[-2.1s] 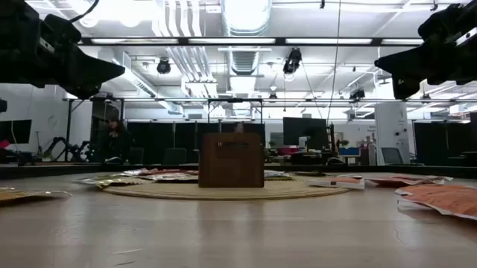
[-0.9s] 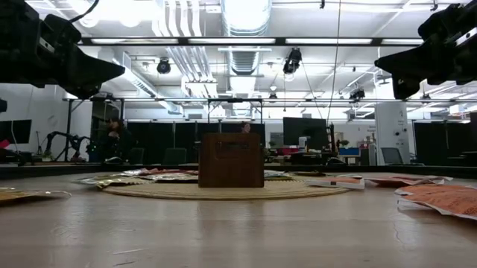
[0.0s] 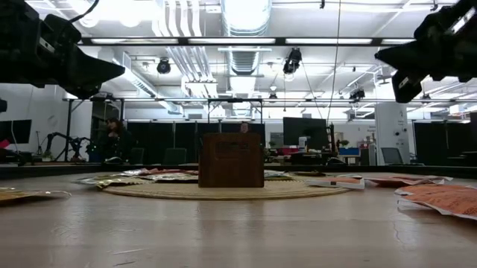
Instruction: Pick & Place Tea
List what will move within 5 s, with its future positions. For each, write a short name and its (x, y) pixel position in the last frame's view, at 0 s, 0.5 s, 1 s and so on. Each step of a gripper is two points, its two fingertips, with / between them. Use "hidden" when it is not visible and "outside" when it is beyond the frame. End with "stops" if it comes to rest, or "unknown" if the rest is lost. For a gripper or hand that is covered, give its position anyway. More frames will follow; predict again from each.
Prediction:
robot's right gripper: (377, 54)/(377, 54) (385, 2)/(385, 2) outside outside outside outside outside (352, 25)/(352, 25) (378, 42)/(377, 42) (412, 87)/(412, 87) (431, 118)/(413, 116)

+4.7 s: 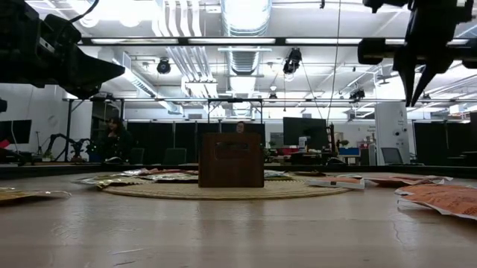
orange and white tea packet: (420, 179) (420, 179) (420, 179) (420, 179) (418, 179) (417, 175) (397, 142) (347, 90) (304, 51) (286, 57) (268, 64)
robot's right gripper: (412, 106)/(411, 106) (439, 124)/(408, 121) (456, 155)/(417, 152) (452, 179)/(415, 175) (447, 183)/(418, 180) (433, 180)/(432, 180) (411, 136)/(411, 136) (359, 89)/(359, 89) (320, 55)/(320, 55) (318, 54)/(318, 54) (290, 65)/(290, 65)

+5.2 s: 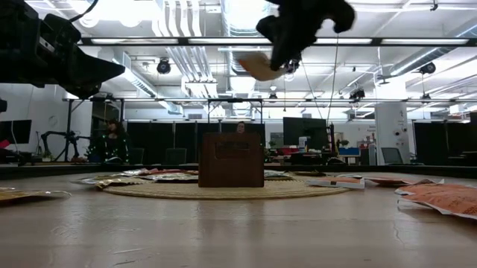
orange and white tea packet: (261, 66) (233, 53) (210, 47) (213, 72) (228, 93) (240, 105) (247, 113) (235, 110) (233, 121) (240, 132) (241, 131)
robot's right gripper: (271, 68)/(271, 68) (216, 26)/(216, 26) (210, 39)/(210, 39) (212, 62)/(212, 62) (230, 80)/(230, 80) (246, 100)/(246, 100) (248, 100)/(248, 100) (234, 93)/(234, 93) (234, 109)/(234, 109) (241, 118)/(241, 118) (241, 105)/(241, 105)

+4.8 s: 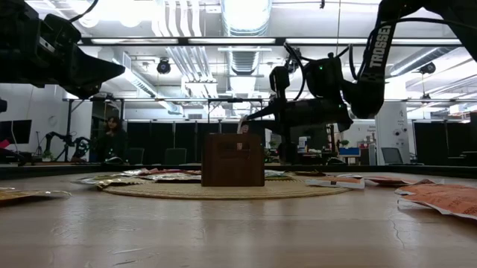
orange and white tea packet: (240, 136) (243, 124) (241, 124) (240, 133) (241, 139) (236, 147) (230, 155) hidden hidden hidden hidden
robot's right gripper: (241, 119)/(241, 119) (244, 111)/(244, 111) (244, 112)/(244, 112) (241, 121)/(241, 121) (242, 126)/(242, 126) (245, 130)/(245, 131) (245, 124)/(247, 136) (247, 81)/(247, 94) (245, 66)/(244, 76) (244, 57)/(244, 58) (257, 63)/(257, 63)

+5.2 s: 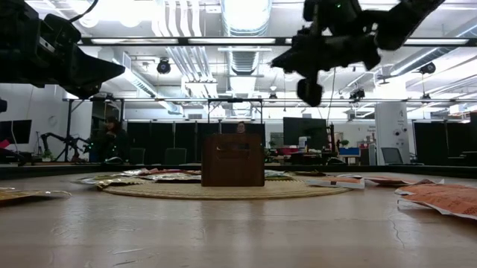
orange and white tea packet: (402, 182) (402, 182) (402, 182) (402, 182) (402, 182) (402, 182) (402, 183) (401, 183) (399, 181) (348, 112) (273, 64)
robot's right gripper: (274, 62)/(274, 62) (321, 49)/(321, 49) (344, 58)/(344, 58) (374, 80)/(374, 81) (408, 101)/(407, 101) (437, 140)/(418, 143) (456, 173)/(425, 172) (442, 185)/(417, 183) (425, 176)/(424, 176) (357, 92)/(357, 92) (275, 46)/(275, 46)

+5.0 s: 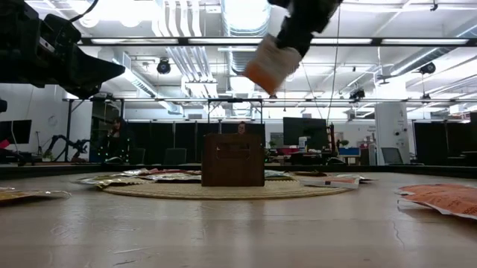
orange and white tea packet: (273, 64) (242, 79) (224, 105) (227, 125) (239, 140) (243, 144) (239, 152) (236, 155) (232, 157) stops
robot's right gripper: (275, 46)/(275, 46) (241, 63)/(241, 63) (219, 88)/(219, 88) (225, 106)/(225, 106) (240, 124)/(240, 124) (242, 125)/(242, 125) (240, 124)/(243, 126) (235, 118)/(246, 127) (254, 100)/(261, 110) (306, 128)/(303, 134) (359, 122)/(346, 129)

